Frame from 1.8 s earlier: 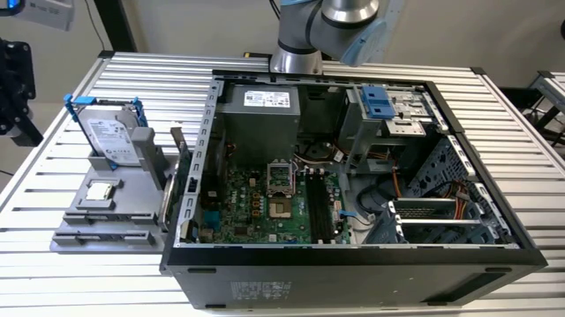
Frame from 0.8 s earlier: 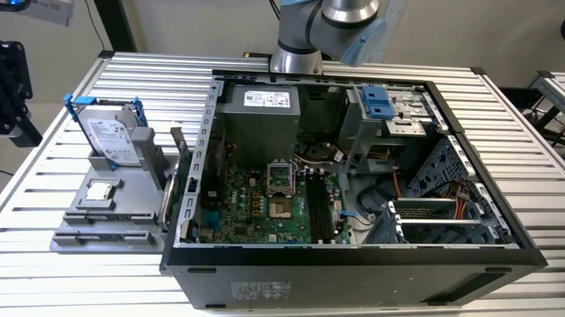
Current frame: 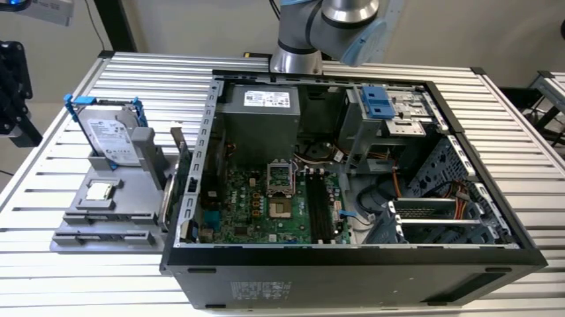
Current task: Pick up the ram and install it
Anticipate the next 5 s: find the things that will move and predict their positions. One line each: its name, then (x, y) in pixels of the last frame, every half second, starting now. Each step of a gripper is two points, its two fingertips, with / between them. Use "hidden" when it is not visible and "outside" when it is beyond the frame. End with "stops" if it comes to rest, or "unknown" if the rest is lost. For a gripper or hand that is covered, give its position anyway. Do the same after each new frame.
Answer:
gripper: (40, 111)/(10, 168) (40, 111)/(11, 168) (40, 111)/(11, 168) (44, 114)/(11, 170) (48, 118)/(14, 174) (50, 119)/(16, 175) (51, 121)/(18, 177) (54, 125)/(21, 180) (56, 128)/(24, 183) (58, 131)/(28, 186) (60, 133)/(30, 188)

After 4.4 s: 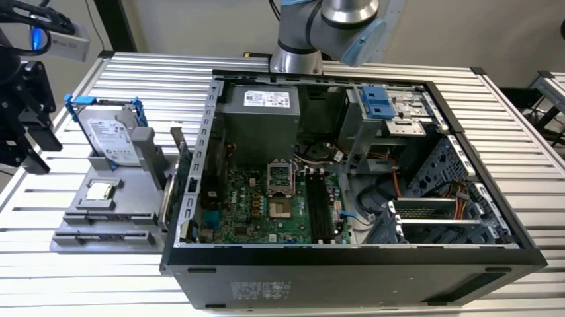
gripper: (58, 130)/(27, 185) (60, 133)/(30, 188) (62, 135)/(31, 190) (64, 138)/(34, 193) (66, 141)/(36, 195) (69, 145)/(39, 199) (72, 149)/(43, 202) (74, 153)/(46, 207) (76, 156)/(49, 210) (77, 160)/(51, 214) (78, 165)/(52, 218)

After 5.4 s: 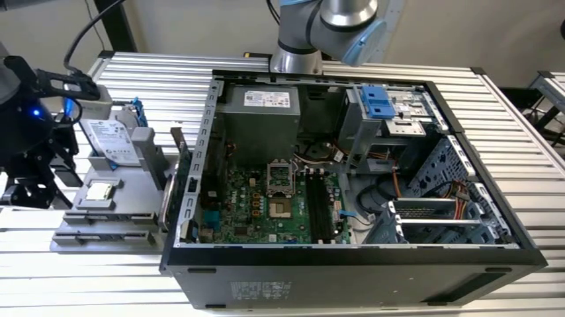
gripper: (79, 168)/(54, 222) (81, 172)/(56, 226) (83, 176)/(59, 229) (86, 180)/(62, 233) (88, 183)/(66, 236) (91, 187)/(69, 239) (94, 190)/(72, 242) (97, 194)/(76, 245) (98, 197)/(78, 249) (100, 202)/(80, 253) (101, 205)/(81, 256)

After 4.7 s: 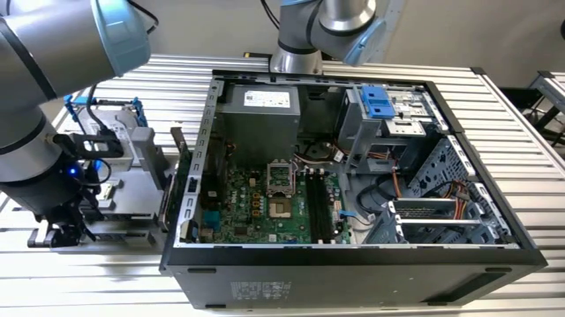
gripper: (101, 203)/(80, 254) (102, 206)/(82, 257) (102, 208)/(82, 260) (102, 209)/(82, 260) (102, 209)/(82, 260) (96, 237)/(96, 237) stops

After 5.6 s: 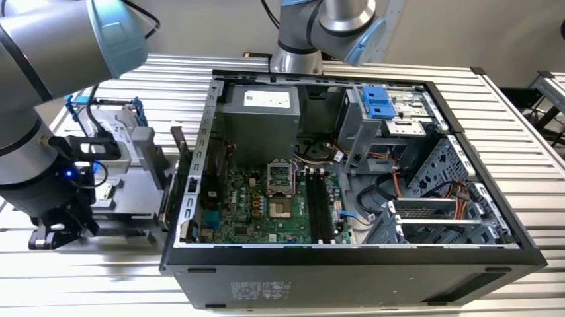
RAM stick: (99, 232) (97, 230) (95, 228) (94, 226) (93, 225) (92, 224) (90, 223) (90, 222) (89, 221) stops
gripper: (92, 233)/(92, 233) (90, 231)/(90, 231) (88, 229)/(88, 229) (87, 227)/(87, 227) (85, 226)/(85, 226) (85, 225)/(85, 225) (84, 224)/(84, 224) (82, 223)/(82, 223) stops

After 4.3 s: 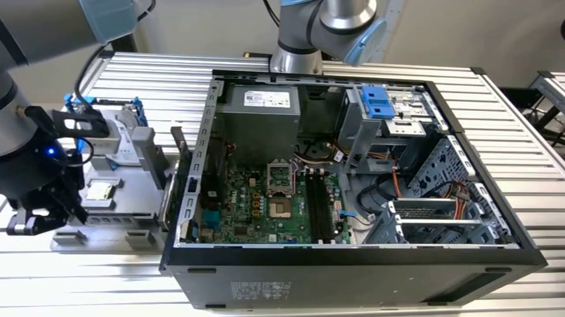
RAM stick: (88, 220) (87, 219) (86, 217) (85, 216) (83, 214) (82, 211) (80, 208) (78, 204) (76, 200) (74, 196) (71, 193)
gripper: (81, 221)/(81, 221) (80, 220)/(80, 220) (79, 219)/(79, 219) (77, 217)/(77, 217) (75, 215)/(75, 215) (72, 212)/(72, 212) (69, 209)/(69, 209) (65, 205)/(65, 205) (62, 201)/(62, 201) (59, 198)/(59, 198) (55, 194)/(55, 194)

